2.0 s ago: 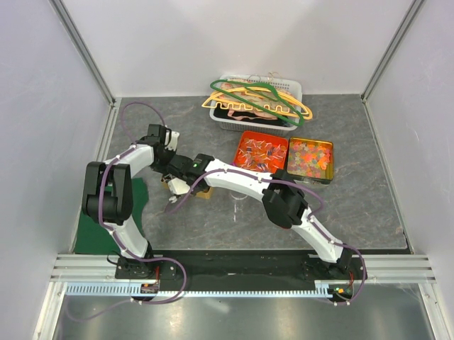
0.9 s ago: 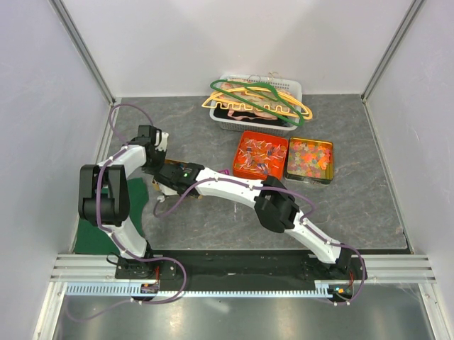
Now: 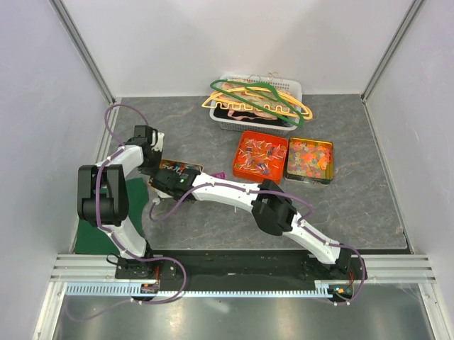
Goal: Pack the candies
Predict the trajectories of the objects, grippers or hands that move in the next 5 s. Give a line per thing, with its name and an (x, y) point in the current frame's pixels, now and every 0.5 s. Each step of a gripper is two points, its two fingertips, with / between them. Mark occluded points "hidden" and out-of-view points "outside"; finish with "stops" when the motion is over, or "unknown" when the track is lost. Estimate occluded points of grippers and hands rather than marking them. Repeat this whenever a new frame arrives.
magenta plastic scoop: (194, 178) (193, 179) hidden hidden (190, 172) (200, 157) (229, 146) (252, 160) (266, 176) (265, 182) (264, 184)
robot's right gripper: (201, 182)/(200, 176) (200, 183)/(200, 177) (199, 185)/(199, 179) (199, 185)/(200, 179) (196, 180)/(198, 174) (205, 158)/(208, 152) (230, 149)/(232, 143) (261, 164)/(262, 157) (276, 181)/(276, 174) (277, 188)/(276, 181) (281, 186)/(280, 179)

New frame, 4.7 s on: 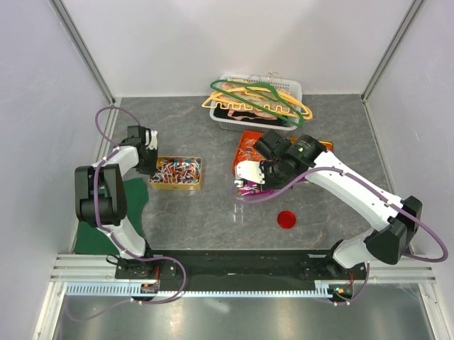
gold tin of lollipops: (175, 173) (175, 173) (175, 173) (177, 173) (180, 173) (183, 173) (186, 174) (189, 176) (187, 175) (180, 174) (177, 174)
magenta plastic scoop: (264, 185) (264, 184) (261, 182) (247, 176) (228, 167) (210, 158) (203, 153) (201, 151) (204, 154) (204, 161) (199, 162)
robot's left gripper: (154, 173)/(154, 173) (154, 173)/(154, 173) (154, 173)/(154, 173) (154, 173)/(154, 173) (156, 173)/(156, 173) (162, 173)/(162, 173) (169, 174)/(169, 174) (177, 177)/(177, 177) (169, 176)/(169, 176) (159, 174)/(159, 174) (156, 174)/(156, 174)
robot's right gripper: (279, 187)/(279, 180) (280, 183)/(279, 176) (279, 182)/(277, 175) (278, 176)/(277, 169) (243, 153)/(241, 146) (218, 154)/(215, 148) (212, 154)/(208, 149) (209, 150)/(205, 145) (213, 151)/(209, 146) (216, 156)/(212, 152) (207, 161)/(202, 158)

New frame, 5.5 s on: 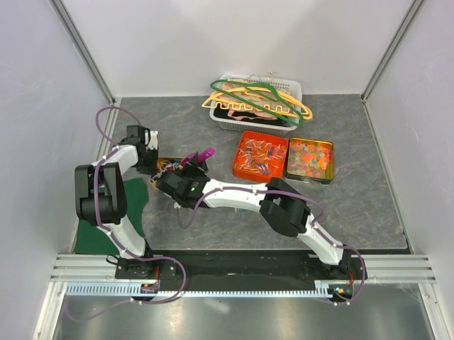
magenta plastic scoop: (192, 161) (192, 164) (192, 167) (194, 168) (190, 172) (188, 174) hidden hidden hidden hidden hidden
robot's right gripper: (203, 156)/(197, 153) (206, 152)/(201, 149) (200, 160)/(195, 156) (204, 166)/(200, 162) (197, 174)/(194, 169) (195, 175)/(192, 170) (192, 178)/(190, 173) (188, 181)/(187, 175) (188, 180)/(187, 174) (189, 174)/(189, 168) (199, 171)/(200, 165)

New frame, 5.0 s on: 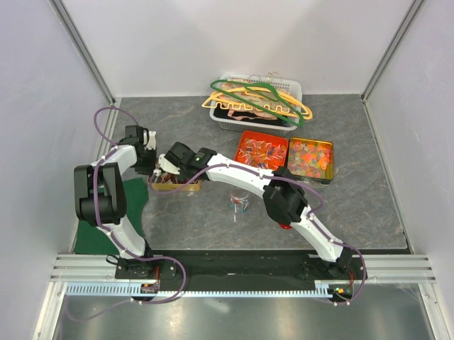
magenta plastic scoop: hidden hidden (201, 154) (232, 150) (259, 164) (271, 179) (267, 185) (266, 184) (265, 183) stops
robot's right gripper: (200, 171)/(201, 165) (207, 167)/(208, 161) (215, 159)/(217, 153) (235, 153)/(237, 147) (272, 166)/(273, 160) (286, 185)/(286, 178) (283, 187)/(282, 181) (282, 185)/(281, 178) (283, 182)/(282, 175) stops

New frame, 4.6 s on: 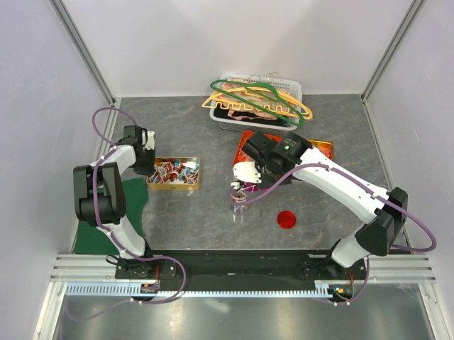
magenta plastic scoop: (263, 182) (262, 181) (259, 179) hidden hidden hidden hidden hidden (243, 158) (223, 150) (224, 153)
robot's left gripper: (152, 174)/(152, 174) (152, 174)/(152, 174) (152, 174)/(152, 174) (152, 174)/(152, 174) (152, 174)/(152, 174) (152, 174)/(152, 174) (151, 174)/(156, 174) (143, 162)/(159, 162) (162, 141)/(176, 144) (199, 132)/(202, 137) (206, 133)/(208, 136)
robot's right gripper: (283, 181)/(282, 174) (282, 181)/(281, 175) (280, 178)/(278, 171) (278, 178)/(276, 171) (279, 179)/(277, 172) (279, 176)/(277, 168) (272, 167)/(271, 159) (275, 164)/(274, 156) (260, 160)/(261, 152) (238, 153)/(239, 146) (239, 157)/(241, 150)

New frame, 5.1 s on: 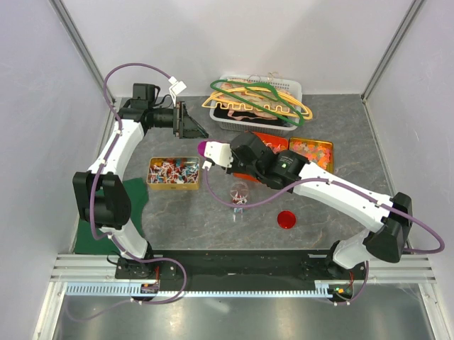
magenta plastic scoop: (225, 154) (228, 152) (228, 147) (228, 143) (229, 146) (229, 148) (229, 151) (228, 151) (228, 151) (230, 152) (233, 152)
robot's left gripper: (206, 132)/(208, 136) (208, 136)/(209, 138) (211, 140)/(211, 141) (211, 138)/(211, 138) (212, 141)/(212, 141) (212, 144)/(212, 144) (212, 143)/(212, 143) (212, 144)/(212, 144) (211, 144)/(211, 144) (210, 142)/(209, 145) (165, 129)/(175, 130)
robot's right gripper: (241, 158)/(243, 151) (245, 156)/(247, 149) (241, 152)/(243, 145) (240, 149)/(241, 142) (233, 148)/(241, 127) (243, 156)/(248, 136) (240, 165)/(244, 148) (235, 159)/(237, 150) (235, 156)/(237, 150) (234, 157)/(236, 150) (242, 156)/(244, 150)

